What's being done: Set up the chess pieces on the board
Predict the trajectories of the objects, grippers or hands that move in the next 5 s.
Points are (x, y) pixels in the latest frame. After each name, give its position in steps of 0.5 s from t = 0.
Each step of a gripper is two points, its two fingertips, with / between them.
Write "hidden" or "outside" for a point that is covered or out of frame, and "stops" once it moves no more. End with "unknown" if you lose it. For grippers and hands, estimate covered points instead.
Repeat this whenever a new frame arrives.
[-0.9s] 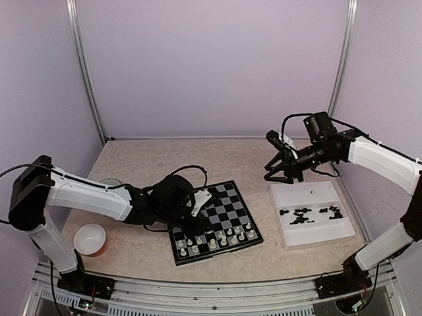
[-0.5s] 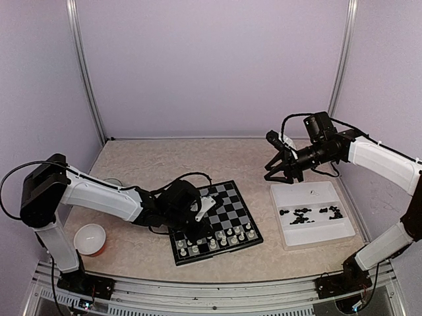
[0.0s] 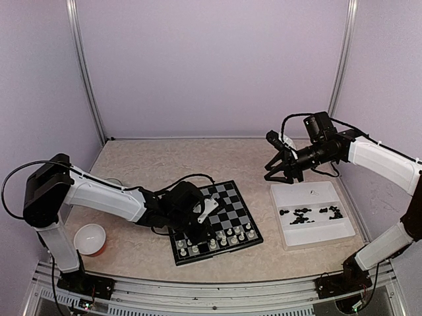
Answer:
white chess piece: (314, 193) (314, 193) hidden hidden hidden (302, 180) (280, 141) hidden hidden hidden hidden
robot's left gripper: (212, 233)/(215, 236) (211, 208)/(218, 216) (231, 168)/(239, 176) (234, 171)/(241, 179) (236, 176)/(243, 184) (239, 172)/(247, 180) (263, 135)/(276, 144) (268, 134)/(281, 143) (269, 133)/(277, 138) (266, 133)/(274, 138) (266, 138)/(268, 139)
robot's right gripper: (266, 178)/(267, 168) (293, 158)/(297, 153) (317, 188)/(321, 185) (314, 195)/(318, 191) (311, 194)/(314, 191) (299, 170)/(301, 170) (277, 134)/(276, 137) (274, 129)/(273, 131) (271, 130)/(270, 132) (271, 129)/(269, 132) (272, 128)/(267, 137)

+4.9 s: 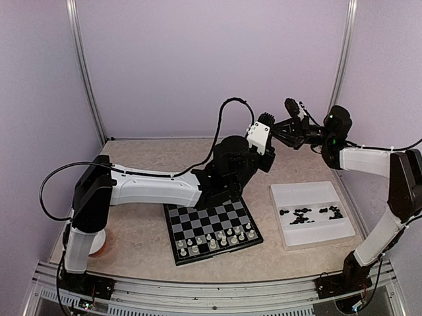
white chess piece: hidden (237, 132) (196, 187) (185, 215) (187, 221) (191, 221) (195, 220) (199, 218) (203, 227) (206, 240) (204, 246)
robot's left gripper: (267, 135)/(270, 136) (235, 138)/(237, 139) (184, 192)/(186, 192) (178, 221)/(180, 221) (181, 221)/(187, 223) (189, 220)/(194, 222) (189, 217)/(194, 220) (194, 218)/(196, 218) (205, 226)/(206, 227) (205, 238)/(206, 239) (204, 244)/(205, 245)
robot's right gripper: (270, 128)/(268, 132) (298, 129)/(298, 136) (299, 139)/(305, 138) (301, 141)/(307, 138) (301, 142)/(307, 139) (300, 143)/(307, 140) (300, 145)/(306, 142) stops

